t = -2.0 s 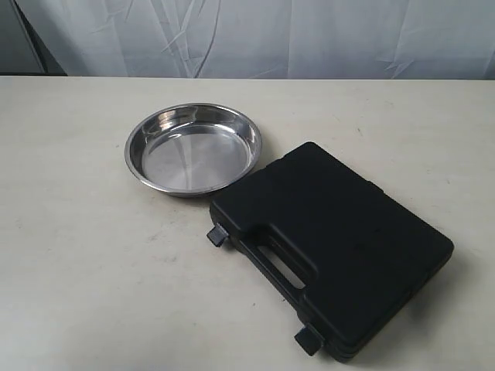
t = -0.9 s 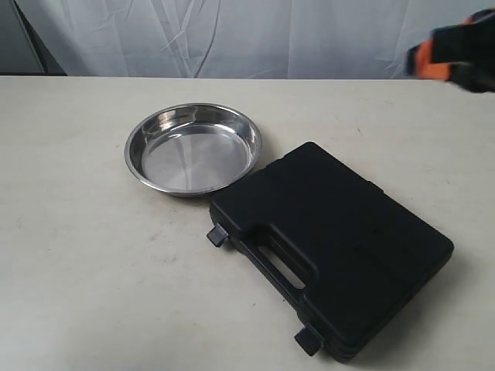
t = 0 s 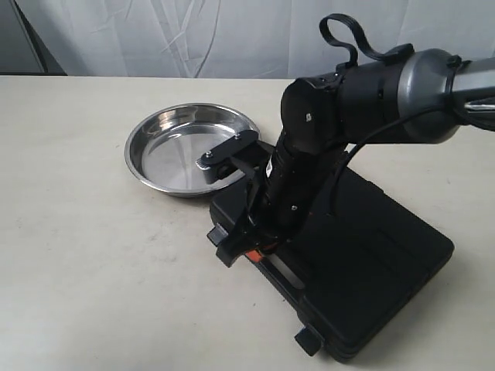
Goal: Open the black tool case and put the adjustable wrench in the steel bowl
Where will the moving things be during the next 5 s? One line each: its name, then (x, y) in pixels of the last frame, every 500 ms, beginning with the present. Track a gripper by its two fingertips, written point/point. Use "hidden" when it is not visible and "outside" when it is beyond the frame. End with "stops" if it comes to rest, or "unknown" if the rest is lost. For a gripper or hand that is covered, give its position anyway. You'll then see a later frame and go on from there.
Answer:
black tool case: (331, 247) (331, 247) (332, 243) (343, 236) (353, 228) (362, 223) (362, 223) (362, 223) (362, 223) (362, 223) (360, 218)
robot's right gripper: (246, 258)/(262, 243) (251, 266)/(274, 248) (257, 258)/(267, 250) (289, 182)/(299, 173) (430, 71)/(430, 71) (398, 87)/(398, 87) (287, 242)/(287, 242) (416, 172)/(416, 172) (319, 231)/(319, 231) (314, 230)/(334, 214) (313, 241)/(338, 220)

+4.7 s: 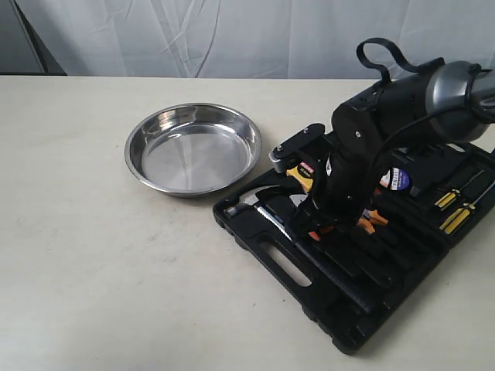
black tool case: (362, 223) (359, 216) (358, 214) (357, 214) (357, 214) (357, 214) (356, 213) (356, 213) (360, 215) (365, 220) (370, 228)
black-handled adjustable wrench: (340, 240) (337, 233) (336, 232) (336, 232) (336, 232) (336, 232) (335, 231) (334, 230) (340, 233) (345, 234) (350, 234)
robot's right gripper: (312, 236)/(339, 214) (313, 238)/(330, 225) (310, 236)/(326, 224) (314, 225)/(321, 219) (317, 222)/(317, 222) (309, 214)/(312, 213) (302, 229)/(327, 214) (305, 230)/(330, 215) (326, 240)/(339, 229) (327, 240)/(340, 230) (333, 235)/(347, 225)

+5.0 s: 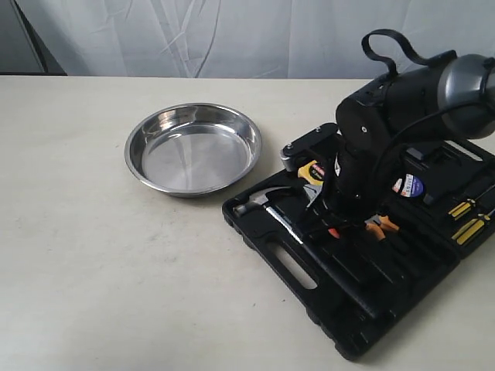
black-handled adjustable wrench: (350, 234) (329, 196) (235, 124) (201, 134) (203, 153) (203, 160) stops
robot's right gripper: (333, 235)/(347, 225) (313, 200)/(327, 191) (205, 124)/(217, 116) (190, 135)/(200, 127) (185, 146)/(202, 135) (215, 124)/(215, 124) (310, 197)/(310, 197) (347, 266)/(347, 266) (484, 198)/(484, 198) outside outside

